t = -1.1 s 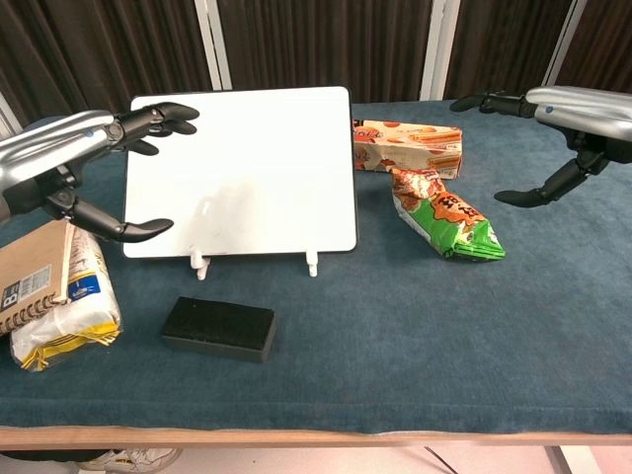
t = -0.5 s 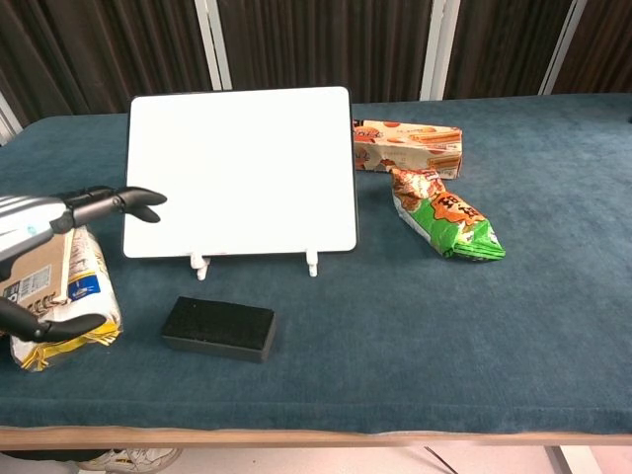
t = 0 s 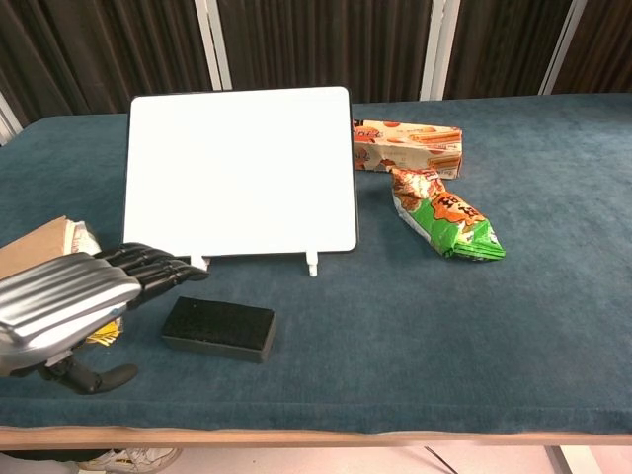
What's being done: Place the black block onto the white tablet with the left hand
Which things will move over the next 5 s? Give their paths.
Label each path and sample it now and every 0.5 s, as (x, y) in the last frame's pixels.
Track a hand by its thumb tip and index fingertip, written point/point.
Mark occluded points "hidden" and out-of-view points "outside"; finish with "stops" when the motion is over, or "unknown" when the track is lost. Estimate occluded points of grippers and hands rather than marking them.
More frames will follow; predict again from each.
black block: (218, 329) (218, 329) (216, 332) (206, 283) (192, 172) (200, 143) (200, 152) (197, 159) stops
left robot hand: (136, 369)/(207, 275) (170, 368)/(234, 278) (189, 366)/(239, 294) (190, 312)/(223, 255) (182, 204)/(200, 143) (189, 170)/(205, 118) (191, 179)/(206, 127) (191, 189)/(207, 132) (194, 196)/(212, 117) (131, 191)/(133, 58) outside

